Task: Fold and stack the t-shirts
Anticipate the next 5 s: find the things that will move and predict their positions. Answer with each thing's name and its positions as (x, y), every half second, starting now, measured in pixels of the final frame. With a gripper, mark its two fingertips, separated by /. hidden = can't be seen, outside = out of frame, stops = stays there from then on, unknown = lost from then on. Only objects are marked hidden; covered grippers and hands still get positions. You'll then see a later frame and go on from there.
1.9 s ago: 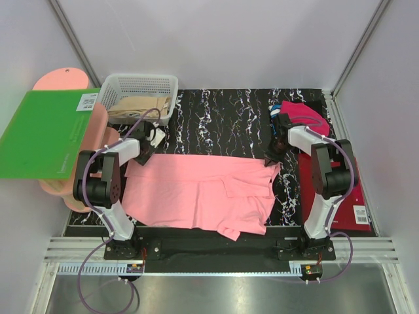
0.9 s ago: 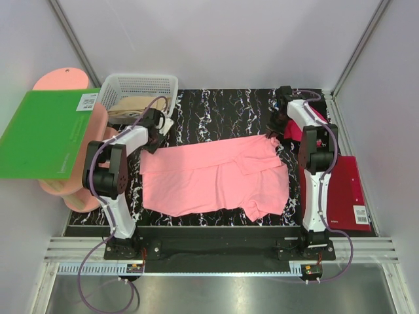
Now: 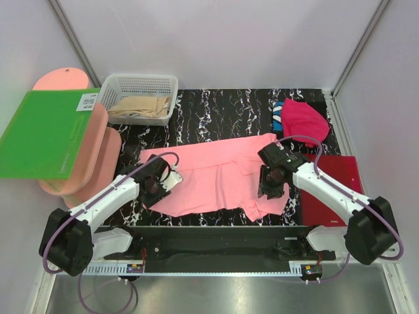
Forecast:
robot's left gripper: (146, 197)/(150, 204) (148, 200)/(152, 207) (138, 189)/(141, 196) (142, 184)/(150, 195) (139, 195)/(147, 206) (142, 192)/(150, 202) (144, 191)/(150, 199) (146, 193)/(146, 193) (142, 193)/(142, 193) (141, 192)/(141, 193) (144, 181)/(144, 182)
robot's right gripper: (259, 196)/(267, 197) (255, 205)/(263, 208) (254, 208)/(262, 210) (255, 202)/(263, 204) (251, 212)/(259, 213) (243, 217)/(252, 218) (247, 219)/(250, 219) (249, 219)/(249, 219) (255, 222)/(255, 222) (254, 215)/(254, 215) (254, 194)/(254, 194)

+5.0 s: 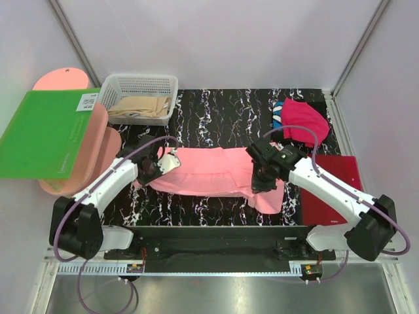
robot's left gripper: (144, 180)/(144, 180) (141, 165)/(146, 174) (138, 148)/(147, 167) (142, 165)/(152, 185) (175, 163)/(183, 183) (176, 166)/(184, 185) (178, 168)/(186, 187) (177, 171)/(185, 190) (176, 171)/(183, 190) (175, 167)/(182, 186) (184, 156)/(191, 175)
robot's right gripper: (255, 192)/(255, 192) (251, 171)/(251, 171) (251, 156)/(263, 156) (258, 173)/(265, 174) (245, 160)/(250, 161) (244, 161)/(247, 161) (246, 160)/(251, 160) (247, 163)/(247, 163) (239, 148)/(242, 148) (247, 153)/(264, 154) (251, 182)/(267, 186)

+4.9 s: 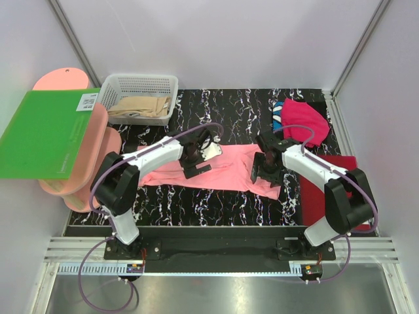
robot's left gripper: (182, 155)/(190, 175) (182, 162)/(190, 180) (181, 162)/(189, 180) (180, 161)/(188, 180) (179, 160)/(186, 180) (178, 161)/(185, 180) (177, 169)/(184, 189) (166, 170)/(175, 189) (143, 175)/(154, 194) (138, 178)/(146, 191) (143, 181)/(147, 186)
robot's right gripper: (254, 182)/(270, 186) (247, 180)/(263, 184) (254, 180)/(257, 181) (262, 174)/(262, 174) (273, 161)/(273, 161) (275, 156)/(286, 158) (241, 178)/(250, 181) (247, 185)/(255, 188) (257, 182)/(263, 185) (260, 183)/(263, 185) (260, 184)/(263, 185)

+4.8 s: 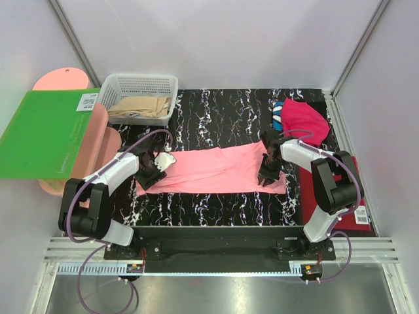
robot's left gripper: (141, 178)/(148, 188) (143, 181)/(148, 187) (141, 174)/(153, 190) (148, 180)/(154, 190) (148, 184)/(153, 191) (148, 184)/(151, 188) (146, 183)/(151, 190) (146, 182)/(150, 187) (145, 182)/(149, 188) (145, 178)/(149, 184) (144, 178)/(150, 186)

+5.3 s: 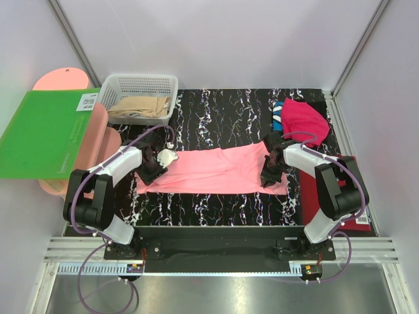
light pink t-shirt: (214, 171) (214, 171) (213, 170) (213, 170) (213, 171) (214, 171) (210, 172) (203, 173) (203, 173) (203, 173) (200, 164)
robot's left gripper: (145, 178)/(149, 184) (147, 180)/(150, 184) (144, 179)/(144, 179) (140, 160)/(140, 160) (128, 161)/(139, 175) (154, 181)/(162, 197) (143, 191)/(152, 203) (139, 187)/(148, 198) (145, 175)/(155, 185) (144, 167)/(155, 176) (144, 182)/(155, 192)
robot's right gripper: (263, 186)/(264, 186) (263, 186)/(264, 186) (263, 186)/(264, 186) (264, 186)/(264, 186) (264, 186)/(264, 186) (265, 186)/(265, 186) (266, 187)/(266, 187) (267, 185)/(267, 185) (260, 171)/(260, 171) (257, 184)/(257, 184) (255, 156)/(255, 156)

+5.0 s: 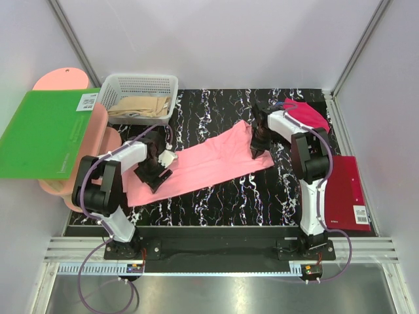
light pink t-shirt: (200, 164) (204, 157) (204, 154) (204, 154) (203, 156) (201, 158) (202, 159) (208, 158) stops
robot's left gripper: (144, 182)/(154, 192) (155, 193)/(164, 203) (169, 196)/(177, 204) (157, 172)/(168, 181) (148, 179)/(158, 189) (150, 185)/(159, 195) (159, 198)/(167, 208) (171, 194)/(178, 203) (127, 135)/(150, 147) (121, 164)/(145, 172) (112, 158)/(137, 164)
robot's right gripper: (254, 158)/(255, 158) (256, 134)/(256, 134) (252, 122)/(252, 122) (246, 125)/(246, 125) (234, 145)/(234, 145) (243, 137)/(243, 137) (239, 130)/(239, 130) (244, 122)/(244, 122) (201, 103)/(221, 103) (203, 197)/(210, 192) (180, 224)/(194, 205)

